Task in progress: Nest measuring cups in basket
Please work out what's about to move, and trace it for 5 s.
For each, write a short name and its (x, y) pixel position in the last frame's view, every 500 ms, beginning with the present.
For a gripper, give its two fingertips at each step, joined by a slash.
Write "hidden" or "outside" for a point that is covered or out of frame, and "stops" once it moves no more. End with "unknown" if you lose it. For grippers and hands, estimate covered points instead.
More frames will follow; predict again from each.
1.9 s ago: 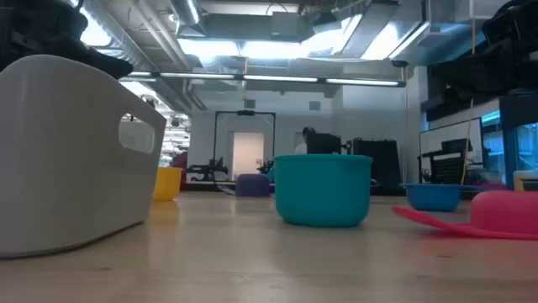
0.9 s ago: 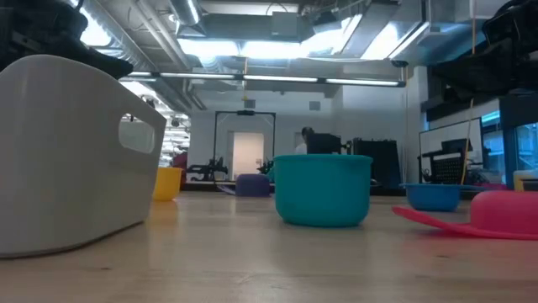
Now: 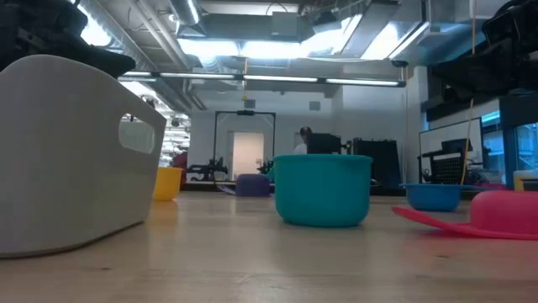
teal measuring cup: (322, 189) (322, 189) (322, 189) (322, 189) (322, 189) (322, 189) (322, 189) (322, 189) (322, 189) (341, 179) (379, 190)
robot's left gripper: (134, 65)/(132, 63) (138, 67)/(127, 60) (144, 73)/(125, 59) (134, 47)/(102, 26) (153, 9)/outside (226, 9)/outside (292, 13)/outside (324, 78)/(305, 60) (313, 134)/(286, 124) (308, 179)/(275, 179) (304, 189)/(274, 190)

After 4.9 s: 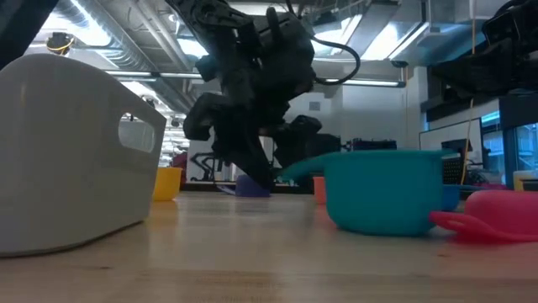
teal measuring cup: (379, 190) (378, 190) (378, 190) (378, 190) (357, 183) (323, 183) (315, 175) (323, 120) (326, 56) hidden (52, 29)
robot's left gripper: (306, 187)/(273, 189) (311, 142)/(290, 131) (343, 113)/(347, 87) (337, 161)/(355, 147) (322, 180)/(343, 165) (315, 194)/(333, 181) (320, 190)/(328, 185) (330, 166)/(331, 165) (317, 28)/(317, 28) outside (88, 12)/(88, 12)
robot's right gripper: (437, 69)/(432, 71) (437, 69)/(432, 71) (437, 69)/(432, 71) (437, 69)/(432, 71) (437, 69)/(432, 71) (437, 69)/(432, 71) (437, 69)/(432, 71) (437, 69)/(432, 71) (437, 62)/(432, 64) (437, 52)/(432, 54) (437, 50)/(432, 53)

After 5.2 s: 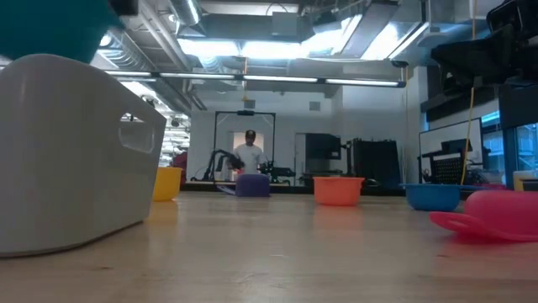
teal measuring cup: (52, 29) (42, 109) hidden hidden hidden hidden hidden hidden hidden hidden hidden
robot's left gripper: (76, 50)/(76, 50) (62, 123)/(61, 122) (79, 141)/(78, 141) (89, 158)/(86, 158) (109, 159)/(84, 160) (94, 159)/(65, 157) (138, 86)/(117, 76) (166, 71)/(153, 63) (165, 118)/(158, 115) (154, 156)/(149, 157) (153, 174)/(149, 176)

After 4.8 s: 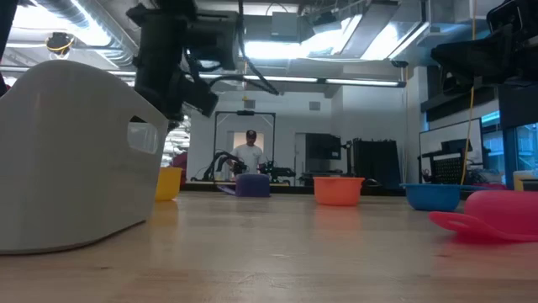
yellow measuring cup: (163, 183) (163, 183) (163, 183) (163, 174) (166, 107) (133, 74) (92, 53) (62, 52) (49, 80) hidden hidden
robot's left gripper: (151, 169)/(146, 171) (152, 182)/(148, 184) (154, 183)/(153, 184) (151, 180)/(150, 181) (170, 107)/(170, 107) (151, 14)/(152, 13) outside (58, 5)/(57, 5) outside (1, 105)/outside (26, 113)/(8, 103)

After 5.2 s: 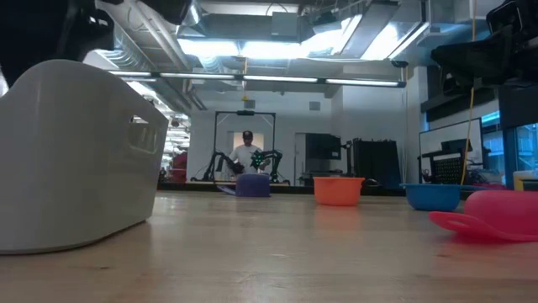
robot's left gripper: (42, 116)/(24, 104) (24, 95)/outside (160, 46)/(153, 23) (211, 82)/(210, 75) (230, 112)/(231, 109) (230, 134)/(232, 133) (230, 160)/(233, 160) (234, 175)/(228, 180) (237, 181)/(231, 188) (232, 182)/(227, 188) (231, 188)/(226, 194)

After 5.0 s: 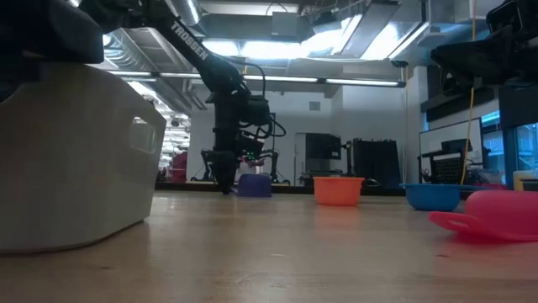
purple measuring cup: (253, 186) (253, 186) (264, 187) (284, 188) (286, 188) (286, 188) (286, 188) (286, 188) (286, 188) (289, 188) (294, 186)
robot's left gripper: (231, 188)/(226, 194) (232, 188)/(227, 194) (235, 190)/(229, 196) (242, 189)/(231, 197) (246, 190)/(236, 198) (259, 192)/(254, 195) (255, 193)/(251, 195) stops

